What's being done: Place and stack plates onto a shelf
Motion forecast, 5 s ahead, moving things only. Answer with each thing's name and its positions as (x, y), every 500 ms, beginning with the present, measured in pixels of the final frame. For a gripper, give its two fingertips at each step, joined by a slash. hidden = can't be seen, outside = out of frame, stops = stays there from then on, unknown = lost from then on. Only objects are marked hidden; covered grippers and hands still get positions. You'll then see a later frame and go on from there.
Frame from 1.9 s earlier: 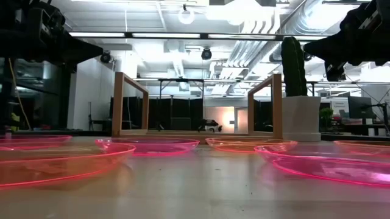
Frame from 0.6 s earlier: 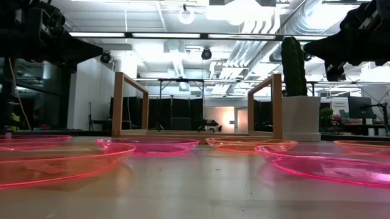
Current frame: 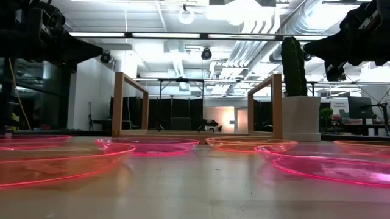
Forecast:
translucent orange plate: (251, 145) (251, 145) (251, 145) (251, 145) (251, 145) (251, 145) (250, 145) (237, 130) (207, 92) (187, 78) (174, 93)
translucent pink plate: (147, 146) (147, 146) (147, 146) (147, 146) (147, 146) (147, 146) (147, 146) (135, 146) (102, 145) (90, 145) (90, 145)
robot's right gripper: (304, 49)/(304, 49) (304, 49)/(304, 49) (305, 24)/(305, 24) outside (296, 77)/(299, 80) (278, 132)/(299, 140) (274, 148)/(290, 153) (279, 140)/(280, 141) (233, 74)/(233, 74) (223, 73)/(223, 73) (195, 77)/(195, 77)

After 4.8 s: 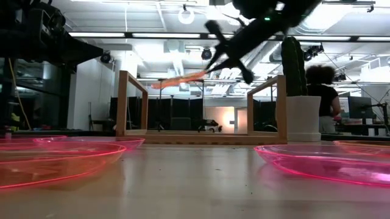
translucent orange plate: (179, 80) (167, 113) (160, 127) (159, 129) (158, 136) stops
robot's left gripper: (104, 53)/(104, 53) (104, 53)/(104, 53) (104, 53)/(104, 53) (104, 53)/(104, 53) (104, 53)/(104, 53) (104, 53)/(104, 53) (103, 42)/(103, 41) (97, 9)/(97, 9) (107, 31)/(109, 21) (66, 97)/(70, 90) (75, 131)/(81, 128)
robot's right gripper: (204, 72)/(204, 72) (187, 96)/(187, 96) (182, 116)/(182, 116) (180, 115)/(183, 117) (183, 107)/(194, 114) (205, 32)/(212, 46) outside/(250, 3) outside/(265, 9) outside/(266, 11) outside/(267, 13) outside/(266, 14)

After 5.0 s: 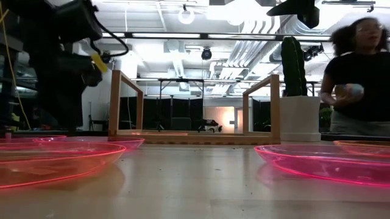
translucent pink plate: (90, 145) (90, 145) (90, 145) (97, 83) (149, 22) (201, 49) (228, 104) (216, 125) (218, 135) stops
robot's left gripper: (75, 131)/(81, 128) (78, 146)/(83, 145) (83, 144)/(84, 143) (84, 109)/(84, 109) (143, 16)/(143, 16) (195, 48)/(195, 48) (204, 100)/(204, 100) (195, 115)/(195, 115) (196, 114)/(198, 113) (196, 77)/(201, 72) outside
robot's right gripper: outside/(266, 14) outside/(266, 14) outside/(266, 16) outside/(267, 16) outside/(264, 11) outside/(259, 1) outside outside outside outside outside

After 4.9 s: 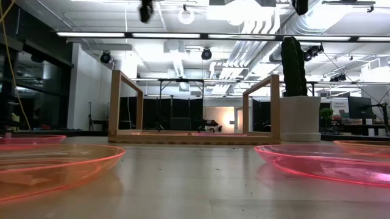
translucent orange plate: (373, 148) (373, 148) (373, 148) (373, 148) (373, 148) (368, 143) (360, 143) (352, 149) (352, 149) (344, 149) (326, 137)
robot's right gripper: outside outside outside outside outside outside outside (387, 84)/(387, 84) outside (380, 149)/outside (369, 137)/(369, 137)

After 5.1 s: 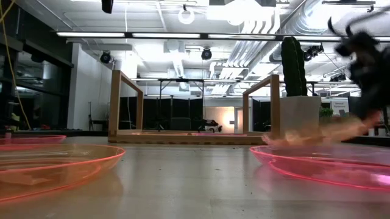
translucent orange plate: (322, 134) (249, 36) (199, 62) (172, 98) (163, 120) (159, 130) (158, 134) stops
robot's left gripper: outside outside outside outside outside outside outside outside outside (123, 32)/(126, 23) (41, 121)/(44, 125)
robot's right gripper: (356, 117)/(356, 117) (282, 37)/(282, 37) (215, 43)/(215, 43) (192, 95)/(192, 95) (187, 110)/(187, 110) (184, 114)/(185, 115) (177, 106)/(189, 115) (201, 30)/(209, 44) outside outside/(241, 0) outside/(242, 6)

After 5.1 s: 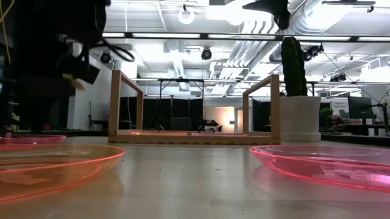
translucent pink plate: (26, 142) (27, 142) (29, 142) (30, 143) (31, 129) (61, 63) (175, 39) (212, 100) (220, 125) (219, 135) (219, 135)
robot's left gripper: (35, 126)/(38, 131) (38, 133)/(42, 138) (38, 134)/(41, 138) (30, 143)/(33, 148) (25, 136)/(25, 136) outside outside (208, 96)/(208, 96) (216, 117)/(216, 118) (213, 110)/(214, 114) (206, 19)/(211, 8)
robot's right gripper: outside/(243, 7) outside/(244, 11) outside/(244, 13) outside/(244, 13) outside/(244, 13) outside/(245, 14) outside outside outside outside outside

